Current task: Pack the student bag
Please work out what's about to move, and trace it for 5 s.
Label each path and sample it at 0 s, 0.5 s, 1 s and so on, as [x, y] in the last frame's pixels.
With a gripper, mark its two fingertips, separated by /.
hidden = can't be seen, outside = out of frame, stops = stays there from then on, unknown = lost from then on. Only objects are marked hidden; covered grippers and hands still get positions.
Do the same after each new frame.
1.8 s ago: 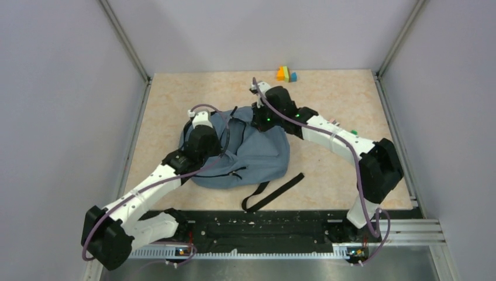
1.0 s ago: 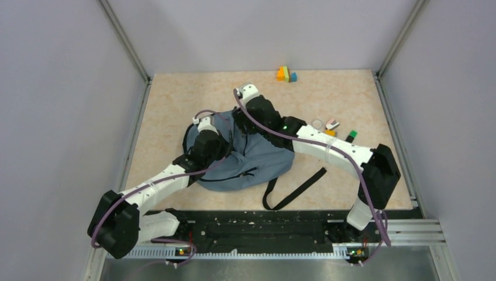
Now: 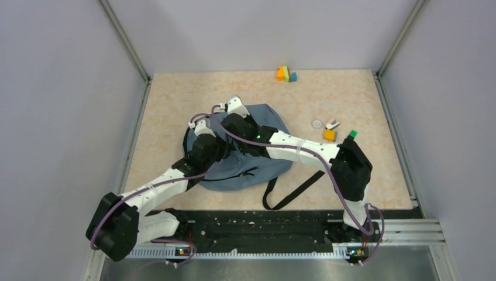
robot's right gripper: [252, 123]/[252, 123] [253, 110]/[255, 109] [301, 120]/[320, 120] [318, 131]/[337, 134] [319, 132]/[337, 135] [320, 134]/[339, 136] [320, 134]/[339, 136] [323, 136]/[339, 137] [333, 132]/[336, 132] [266, 119]/[269, 118] [234, 137]/[237, 135]

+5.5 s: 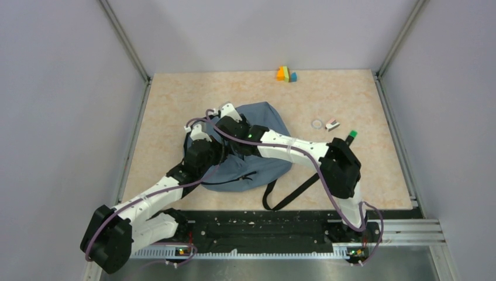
small yellow block: hidden hidden hidden [244, 134] [243, 134] [239, 137] [234, 139] stops
robot's right gripper: [237, 138]/[246, 132] [232, 139]/[245, 131] [226, 140]/[236, 133] [242, 125]/[253, 119] [246, 129]/[252, 126] [244, 132]/[250, 129] [239, 135]/[246, 131] [234, 138]/[242, 133] [243, 133]/[243, 133] [234, 131]/[240, 128] [278, 110]/[297, 106]

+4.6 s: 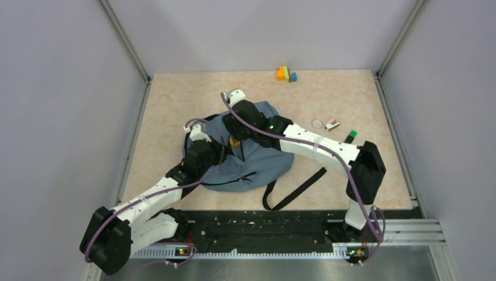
black highlighter with green cap: [349, 140] [349, 140] [349, 140] [349, 140] [327, 137] [274, 128] [241, 143] [234, 145] hidden hidden [237, 146]
robot's right gripper: [232, 131]/[244, 124] [303, 114]/[324, 113] [347, 131]/[362, 137] [346, 139]/[354, 142] [347, 135]/[350, 136] [278, 122]/[282, 121] [236, 146]/[239, 145] [231, 143]/[235, 142] [234, 143]/[238, 142] [237, 141]/[248, 137] [233, 139]/[249, 132]

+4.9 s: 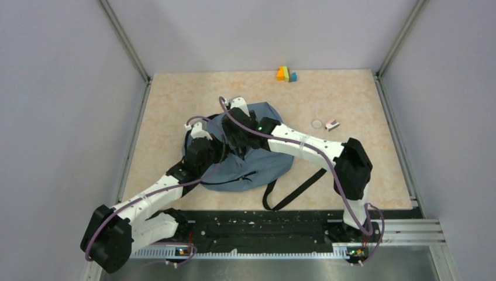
pink and white mini stapler: [332, 125] [332, 125] [332, 125] [332, 125] hidden hidden [330, 125] [330, 125] hidden hidden [263, 130]
robot's right gripper: [234, 140]/[249, 134] [236, 133]/[249, 127] [242, 132]/[243, 132] [236, 128]/[241, 126] [282, 107]/[303, 105] [322, 124]/[341, 127] [324, 123]/[340, 127] [326, 124]/[336, 126] [328, 130]/[334, 131] [325, 124]/[331, 124] [264, 132]/[270, 130]

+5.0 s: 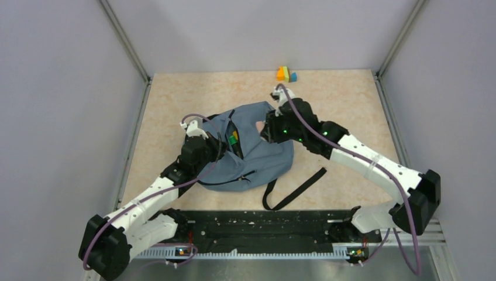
pink and white mini stapler: [263, 130] [228, 146] [232, 143] [235, 140] hidden hidden hidden hidden [238, 131] stops
robot's right gripper: [262, 133]/[268, 131] [227, 149]/[233, 146] [226, 141]/[232, 139] [230, 139]/[243, 134] [234, 145]/[245, 138] [229, 146]/[236, 139] [237, 139]/[240, 137] [239, 130]/[242, 128] [230, 135]/[242, 124] [286, 112]/[302, 109] [317, 124]/[329, 124]

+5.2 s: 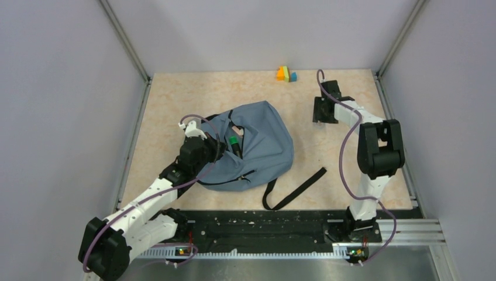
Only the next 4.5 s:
clear tape roll: [319, 123] [319, 123] [320, 124] [320, 124] [320, 124] [320, 124] [308, 119] [266, 120] [233, 134] [235, 141]
robot's right gripper: [318, 121]/[328, 122] [321, 123]/[329, 124] [322, 124]/[328, 124] [322, 124]/[326, 124] [322, 122]/[325, 122] [323, 122]/[323, 122] [322, 119]/[322, 119] [265, 112]/[265, 111] [235, 134]/[235, 134] [239, 134]/[240, 134]

